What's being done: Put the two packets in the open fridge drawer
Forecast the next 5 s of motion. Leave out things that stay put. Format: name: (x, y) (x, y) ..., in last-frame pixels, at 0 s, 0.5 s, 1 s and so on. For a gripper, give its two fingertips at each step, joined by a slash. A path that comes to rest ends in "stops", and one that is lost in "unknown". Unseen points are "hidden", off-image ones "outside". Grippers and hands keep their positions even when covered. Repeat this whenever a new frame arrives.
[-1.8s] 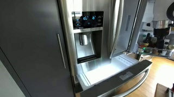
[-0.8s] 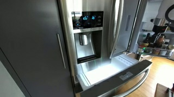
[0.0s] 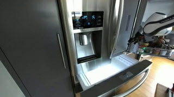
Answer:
gripper: (134, 44)/(128, 45) (133, 44)/(127, 45) (128, 46)/(122, 45) (123, 48)/(116, 47) (118, 49)/(112, 47) (115, 50)/(110, 47) (112, 51)/(109, 49) (110, 49)/(109, 48) (109, 47)/(108, 46) (107, 44)/(107, 44) (107, 46)/(107, 46)

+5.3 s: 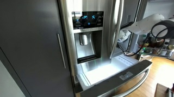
silver-grey snack packet: hidden hidden hidden hidden hidden hidden hidden (118, 51) (124, 53) (121, 59) (120, 61)
brown and yellow snack packet: hidden hidden hidden hidden hidden hidden hidden (121, 49) (131, 49) (136, 47) (135, 47)
gripper: (108, 48)/(106, 45) (110, 50)/(106, 46) (109, 50)/(105, 46) (108, 50)/(104, 47) (105, 49)/(104, 48) (104, 48)/(104, 48) (108, 49)/(108, 49) (117, 49)/(117, 49) (127, 49)/(127, 49) (132, 46)/(132, 46) (133, 46)/(130, 45)

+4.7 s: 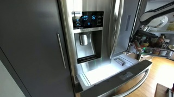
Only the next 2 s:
brown and yellow snack packet: (138, 46) (131, 48) (114, 62) stops
gripper: (132, 46)/(132, 46) (134, 46)/(129, 44) (135, 45)/(127, 42) (135, 45)/(127, 42) (139, 43)/(131, 41)

